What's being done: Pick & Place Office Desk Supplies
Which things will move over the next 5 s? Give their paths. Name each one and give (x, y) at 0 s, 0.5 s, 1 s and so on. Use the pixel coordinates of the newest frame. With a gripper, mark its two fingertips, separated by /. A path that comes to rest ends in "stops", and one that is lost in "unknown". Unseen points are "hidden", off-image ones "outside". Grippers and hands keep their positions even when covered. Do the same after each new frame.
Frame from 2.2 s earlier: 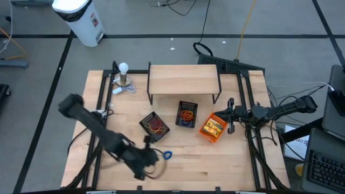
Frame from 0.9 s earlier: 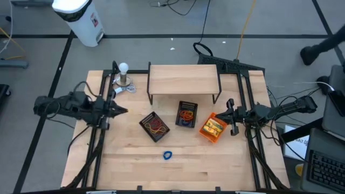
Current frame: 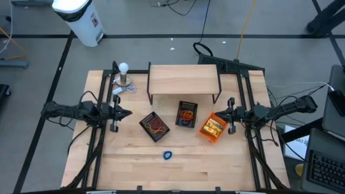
yellow rubber band: (136, 113) (138, 117) (138, 118) (139, 118) (139, 118) (141, 119) (146, 121) (151, 125) stops
robot's left gripper: (132, 113)/(132, 113) (134, 117)/(134, 117) (134, 117)/(134, 117) (134, 117)/(134, 117) (134, 117)/(134, 117) (133, 113)/(133, 113) (135, 108)/(135, 108) (148, 123)/(148, 123) (150, 125)/(150, 125) (150, 123)/(150, 127) (149, 119)/(149, 128)

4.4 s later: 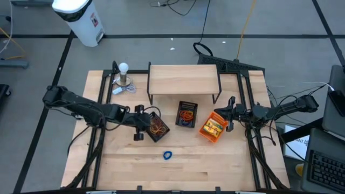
robot's left gripper: (150, 123)/(150, 126) (149, 120)/(149, 129) (144, 116)/(143, 123) (136, 110)/(135, 111) (138, 111)/(138, 111) stops
robot's right gripper: (215, 110)/(215, 110) (215, 110)/(215, 110) (214, 111)/(214, 111) (214, 110)/(214, 110) (213, 111)/(213, 111) (214, 115)/(214, 115) (202, 120)/(202, 120) (184, 134)/(184, 134) (168, 151)/(168, 145) (168, 158)/(166, 151) (165, 157)/(164, 151)

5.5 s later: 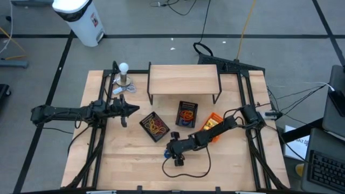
blue hair tie: (168, 154) (170, 153) (186, 138) (202, 123) (218, 108) (218, 107) (216, 106) (208, 103) (191, 110) (187, 118) (185, 119)
robot's right gripper: (168, 154)/(167, 148) (168, 151)/(168, 151) (174, 132)/(174, 132) (206, 109)/(206, 109) (216, 105)/(216, 105) (215, 106)/(215, 106) (215, 106)/(215, 106) (206, 101)/(206, 101) (191, 108)/(191, 108) (187, 115)/(187, 115) (187, 117)/(187, 116)

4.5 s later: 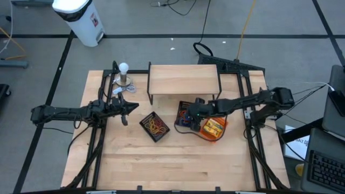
robot's right gripper: (187, 115)/(187, 115) (187, 117)/(187, 116) (185, 118)/(187, 112) (190, 109)/(190, 107) (211, 104)/(211, 104) (214, 103)/(214, 103) stops

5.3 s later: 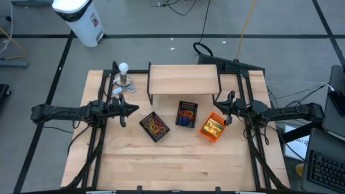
yellow rubber band: (153, 126) (153, 126) hidden hidden hidden hidden hidden (143, 119) (139, 116) (144, 105) (155, 87)
black basket with red and yellow bands: (155, 127) (155, 127) (155, 127) (155, 127) (156, 126) (157, 125) (153, 124) (143, 122) (139, 118) (144, 107) (155, 90)
robot's left gripper: (139, 107)/(139, 108) (143, 107)/(143, 107) (157, 127)/(157, 129) (160, 131)/(162, 139) (160, 132)/(163, 140) (161, 134)/(163, 139) (160, 137)/(160, 137) (146, 137)/(146, 137) (138, 132)/(138, 132) (143, 125)/(143, 125) (154, 101)/(154, 101)

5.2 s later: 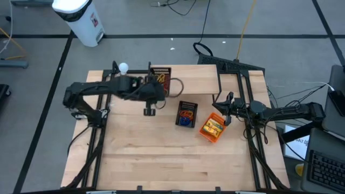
robot's left gripper: (158, 96)/(158, 96) (162, 91)/(162, 91) (160, 89)/(160, 89) (159, 91)/(159, 91) (158, 93)/(158, 93) (158, 93)/(158, 93) (155, 90)/(156, 95) (155, 88)/(156, 93) (156, 88)/(156, 94) (156, 85)/(156, 94) (152, 89)/(151, 98)

